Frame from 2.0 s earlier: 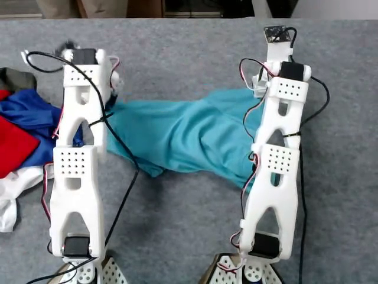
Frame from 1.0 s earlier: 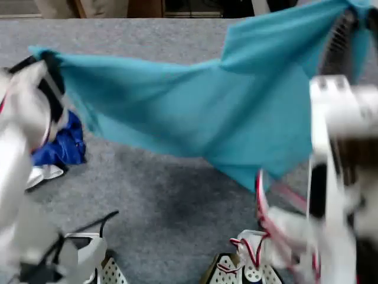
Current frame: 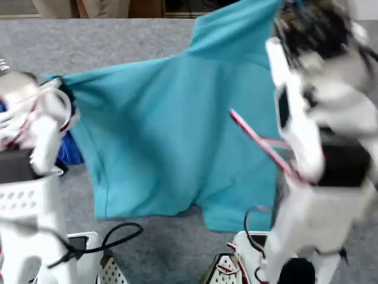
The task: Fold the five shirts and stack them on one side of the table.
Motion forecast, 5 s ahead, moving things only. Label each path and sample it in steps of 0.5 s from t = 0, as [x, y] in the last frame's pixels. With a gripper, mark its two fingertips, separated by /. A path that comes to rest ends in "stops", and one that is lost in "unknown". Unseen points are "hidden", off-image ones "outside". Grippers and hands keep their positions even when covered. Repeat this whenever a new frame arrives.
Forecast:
teal printed T-shirt: [184, 127] [180, 112] [180, 115] [184, 139] [183, 153] stops
left gripper: [54, 82]/[59, 79] [63, 56]/[68, 53] [77, 64]/[81, 62] [89, 117]/[94, 116] [105, 166]/[109, 164] [106, 178]/[111, 177] [106, 182]/[111, 181] [105, 184]/[111, 183] [91, 172]/[102, 169] [90, 158]/[101, 155] [101, 145]/[108, 142]
right gripper: [291, 9]/[301, 7] [253, 11]/[259, 8] [252, 18]/[258, 15] [250, 70]/[255, 67] [247, 140]/[252, 137] [256, 178]/[260, 175] [256, 190]/[260, 186] [258, 198]/[262, 194] [262, 194]/[270, 187] [257, 168]/[267, 160] [245, 130]/[256, 123]

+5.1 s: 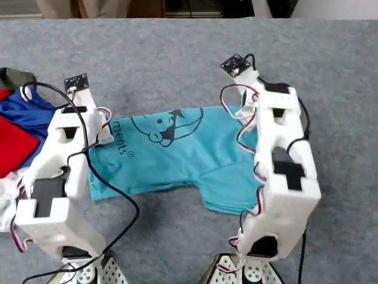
left gripper: [103, 143]/[109, 140] [100, 136]/[106, 134] [103, 166]/[109, 165] [97, 183]/[103, 182] [89, 159]/[95, 157] [86, 179]/[92, 177] [86, 183]/[92, 180] stops
right gripper: [243, 122]/[253, 115] [248, 117]/[258, 111] [251, 117]/[260, 111] [253, 134]/[262, 130] [259, 122]/[268, 117] [243, 181]/[250, 167] [232, 204]/[235, 187] [233, 207]/[236, 193] [233, 204]/[235, 195] [232, 193]/[233, 188] [226, 153]/[227, 148]

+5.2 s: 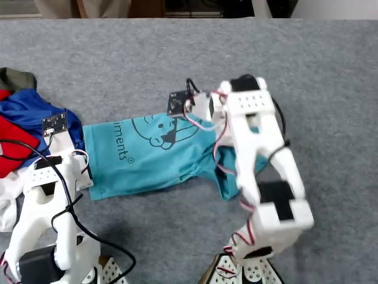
left gripper: [86, 183]/[92, 180] [86, 183]/[92, 180] [86, 183]/[92, 180] [86, 183]/[92, 180] [86, 183]/[92, 180] [86, 183]/[92, 180] [86, 183]/[92, 180] [86, 183]/[92, 180] [86, 183]/[92, 180] [83, 180]/[90, 177] [80, 176]/[88, 173]
right gripper: [223, 137]/[224, 133] [224, 131]/[226, 124] [237, 146]/[241, 131] [237, 182]/[240, 166] [240, 176]/[243, 166] [246, 154]/[248, 149] [240, 142]/[243, 136] [224, 156]/[228, 149] [210, 162]/[214, 155] [217, 135]/[223, 128] [232, 113]/[241, 106]

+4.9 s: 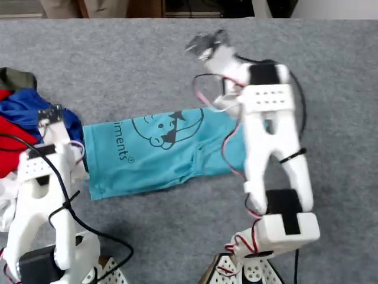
teal printed T-shirt: [176, 149] [176, 149] [176, 149] [176, 149] [176, 149] [176, 149] [174, 149] [181, 147] [198, 144] [210, 143] [216, 142]
left gripper: [80, 175]/[87, 173] [79, 178]/[91, 174] [78, 182]/[95, 175] [75, 174]/[95, 168] [83, 176]/[101, 170] [85, 175]/[101, 171] [88, 165]/[96, 163] [111, 148]/[117, 147] [168, 136]/[174, 137] [213, 132]/[219, 133] [240, 138]/[246, 140]
right gripper: [230, 113]/[239, 105] [240, 115]/[248, 110] [249, 118]/[256, 114] [251, 118]/[258, 115] [251, 118]/[258, 115] [251, 118]/[258, 115] [270, 116]/[277, 115] [301, 114]/[308, 115] [304, 115]/[311, 116] [308, 116]/[315, 117] [316, 117]/[323, 119]

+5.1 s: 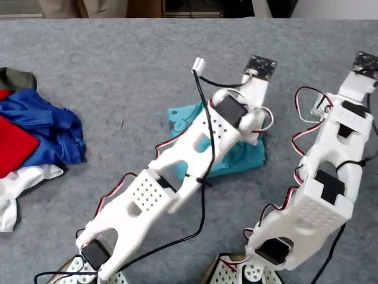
left gripper: [246, 139]/[251, 141] [243, 130]/[253, 132] [228, 111]/[245, 113] [133, 87]/[146, 86] [109, 119]/[118, 116] [118, 134]/[125, 131] [118, 135]/[125, 131] [118, 135]/[125, 131] [118, 135]/[125, 131] [125, 131]/[131, 128] [134, 126]/[139, 123]
right gripper: [318, 117]/[324, 120] [321, 118]/[328, 121] [321, 118]/[328, 121] [288, 113]/[298, 112] [240, 115]/[254, 109] [216, 124]/[228, 118] [226, 124]/[232, 121] [237, 112]/[242, 109] [239, 105]/[244, 102] [246, 95]/[254, 91] [254, 85]/[265, 79]

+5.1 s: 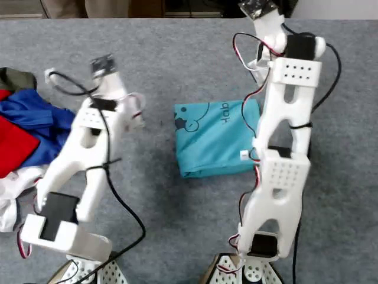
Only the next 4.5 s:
teal printed T-shirt: [219, 138] [219, 138] [220, 139] [222, 139] [221, 140] [221, 140] [221, 140] [221, 139] [221, 139] [239, 129]
left gripper: [135, 125]/[141, 122] [178, 123]/[184, 122] [189, 125]/[194, 123] [189, 122]/[195, 120] [179, 111]/[186, 109] [129, 121]/[144, 119] [98, 133]/[117, 131] [95, 147]/[114, 145] [93, 161]/[111, 159] [77, 163]/[96, 159]
right gripper: [256, 83]/[267, 76] [261, 124]/[271, 118] [259, 160]/[268, 154] [268, 162]/[277, 156] [271, 160]/[282, 154] [257, 161]/[273, 160] [249, 161]/[267, 163] [250, 161]/[264, 162] [250, 160]/[260, 162] [277, 136]/[282, 138]

